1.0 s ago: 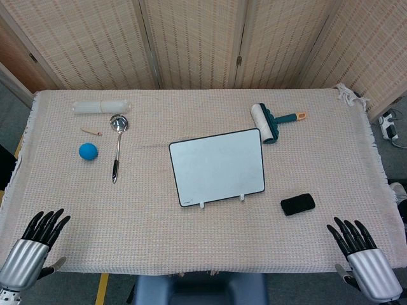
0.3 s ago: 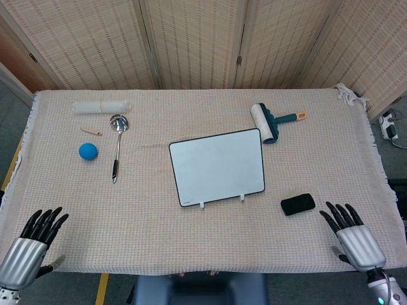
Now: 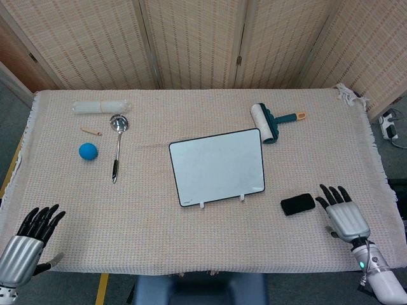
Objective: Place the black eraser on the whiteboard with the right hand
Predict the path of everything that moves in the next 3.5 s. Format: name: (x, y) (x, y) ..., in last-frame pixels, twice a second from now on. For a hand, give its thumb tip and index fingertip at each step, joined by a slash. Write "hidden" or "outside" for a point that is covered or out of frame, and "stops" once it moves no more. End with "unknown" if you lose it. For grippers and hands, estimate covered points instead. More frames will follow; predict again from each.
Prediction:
black eraser: (298, 204) (298, 204) (299, 206) (282, 196) (252, 180) (236, 170) stops
right robot hand: (326, 227)/(316, 198) (308, 218)/(296, 187) (305, 216)/(296, 190) (289, 208)/(280, 182) (259, 192)/(251, 168) (243, 183)/(234, 158) (244, 183)/(234, 153) (287, 215)/(278, 179)

